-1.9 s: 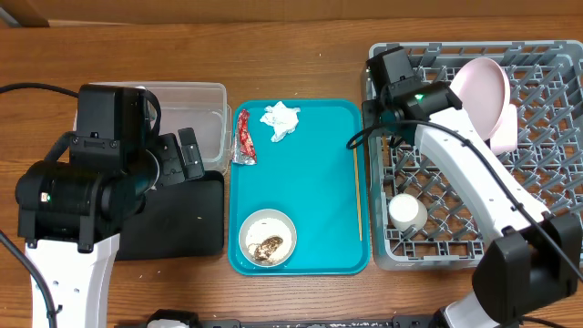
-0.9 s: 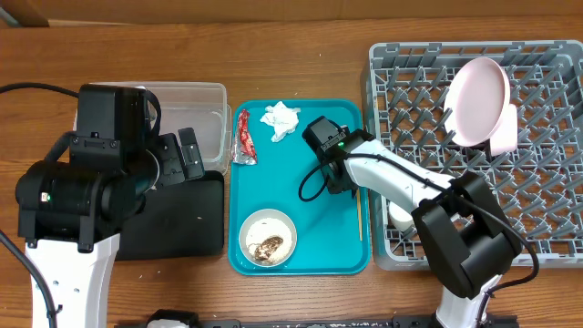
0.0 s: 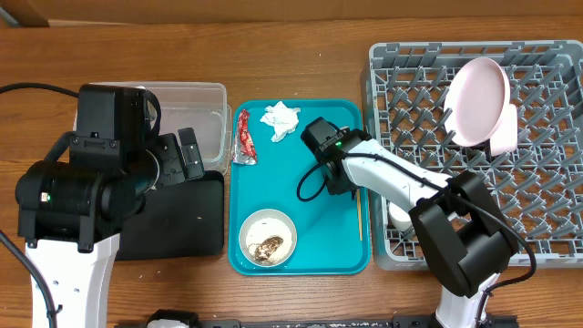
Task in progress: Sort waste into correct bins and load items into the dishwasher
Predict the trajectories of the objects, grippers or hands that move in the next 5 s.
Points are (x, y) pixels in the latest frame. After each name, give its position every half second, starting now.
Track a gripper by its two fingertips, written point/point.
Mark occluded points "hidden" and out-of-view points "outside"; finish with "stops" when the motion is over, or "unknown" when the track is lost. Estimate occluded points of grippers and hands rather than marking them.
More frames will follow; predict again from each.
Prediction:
wooden chopstick: (357, 193) (357, 193) (357, 193) (353, 194) (335, 196) (336, 200) hidden hidden hidden hidden hidden
robot's right gripper: (347, 180)/(360, 175) (339, 190)/(352, 185) (337, 175)/(353, 172) (339, 175)/(352, 172) (336, 183)/(340, 181) (331, 177)/(331, 177) (393, 92)/(393, 92) (384, 106)/(407, 102) (334, 113)/(370, 100) (304, 165)/(346, 140) (408, 152)/(472, 123)

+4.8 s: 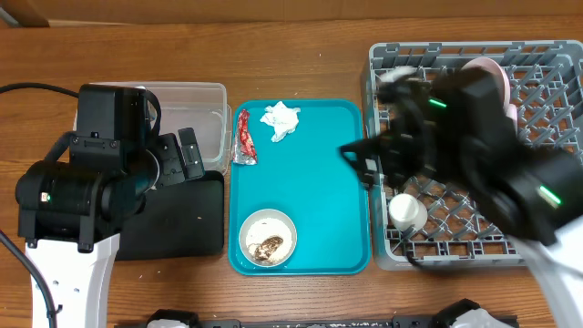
robot's left gripper: (135, 165)/(193, 150) (135, 165)/(193, 150) (135, 165)/(193, 150) (135, 165)/(193, 150) (135, 165)/(193, 150) (135, 165)/(193, 150) (173, 138)/(223, 119) (255, 127)/(301, 126) (266, 125)/(300, 125) (278, 131)/(278, 131) (197, 98)/(216, 92)
robot's right gripper: (350, 153)/(399, 126) (449, 144)/(523, 125) (431, 182)/(492, 171) (425, 193)/(479, 187) (422, 188)/(476, 183) stops

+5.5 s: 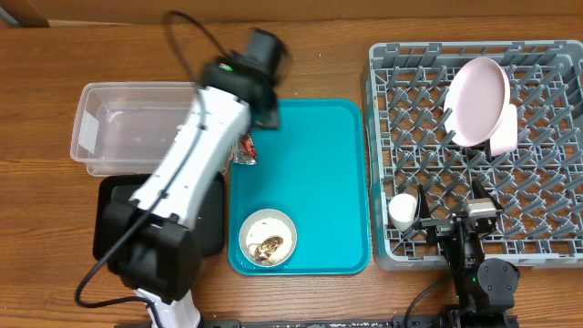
red foil wrapper: (244, 138) (244, 138) (246, 139) hidden (180, 133) hidden (166, 138) stops
white bowl: (268, 238) (268, 238) (268, 238) (268, 238) (268, 238) (268, 238) (268, 238) (266, 233) (262, 219) (241, 205) (209, 190)
brown food scrap: (267, 249) (267, 249) (267, 249) (267, 249) (267, 249) (267, 249) (267, 249) (267, 249) hidden hidden (202, 200)
white rice: (269, 239) (269, 239) (269, 239) (269, 239) (269, 239) (269, 239) (269, 239) (267, 234) (263, 222) (240, 209) (204, 196)
robot's left gripper: (237, 123)/(267, 122) (240, 153)/(264, 151) (250, 155)/(251, 155) (235, 131)/(235, 131) (168, 146)/(202, 126) (210, 148)/(245, 139) (277, 216)/(292, 217) (285, 235)/(292, 236) (287, 227)/(287, 227) (273, 197)/(273, 197) (225, 181)/(225, 181)

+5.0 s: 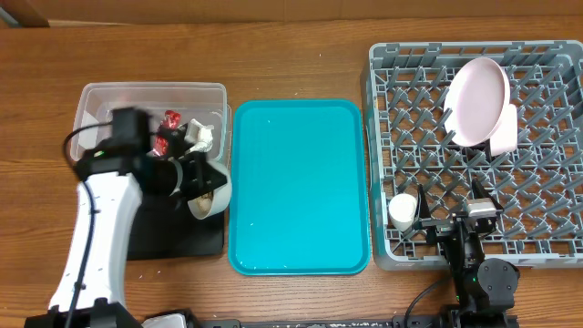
white bowl: (209, 190) (188, 196) (178, 189) (181, 184) (218, 165) (333, 108) (413, 108) (420, 120) (433, 124) stops
brown food scrap: (202, 200) (178, 221) (167, 219) (167, 219) (167, 219) hidden hidden (167, 219) stops
white rice: (204, 196) (183, 219) (177, 227) (176, 225) (171, 222) stops
robot's left gripper: (225, 181)/(225, 181) (188, 190)/(188, 190) (178, 185)/(178, 185) (173, 185)/(173, 185) (222, 180)/(222, 180) (346, 107)/(346, 107) (430, 107)/(430, 107) (418, 107)/(422, 103) (420, 99)/(423, 97) (406, 88)/(420, 84) (422, 92)/(437, 100)

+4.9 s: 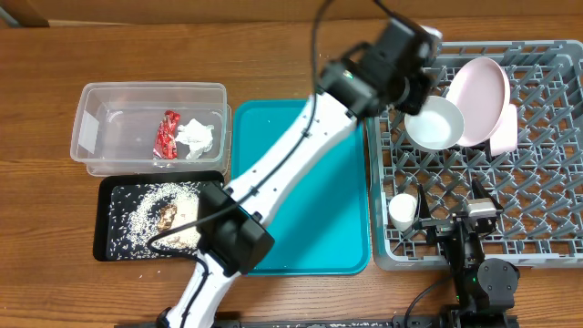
white bowl: (435, 124) hidden hidden hidden hidden (448, 91) (425, 93) (424, 88) (436, 94) (431, 98) (416, 102)
robot's left gripper: (415, 88)/(430, 94) (430, 98)/(443, 113) (444, 135)/(453, 155) (442, 152)/(443, 155) (453, 119)/(453, 120) (461, 81)/(461, 81) (439, 65)/(439, 65) (430, 54)/(430, 53) (437, 59)/(437, 59) (429, 67)/(429, 67) (407, 81)/(414, 53)

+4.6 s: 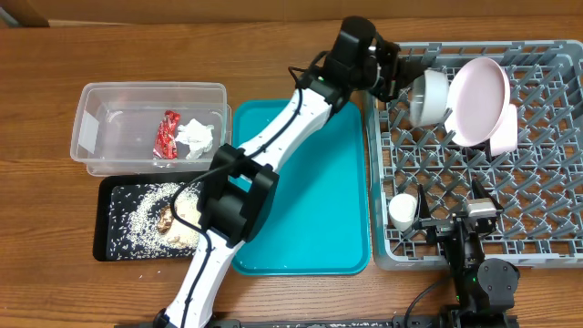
white bowl: (429, 98) (413, 102) (401, 106) (396, 108) stops
robot's left gripper: (422, 69)/(422, 68) (404, 86)/(413, 49) (337, 91)/(348, 49) (262, 104)/(304, 86) (219, 134)/(280, 132) (241, 91)/(302, 103) (158, 99)/(227, 109) (158, 149)/(216, 156) (177, 185)/(227, 194) (187, 190)/(234, 198) (185, 192)/(232, 199)

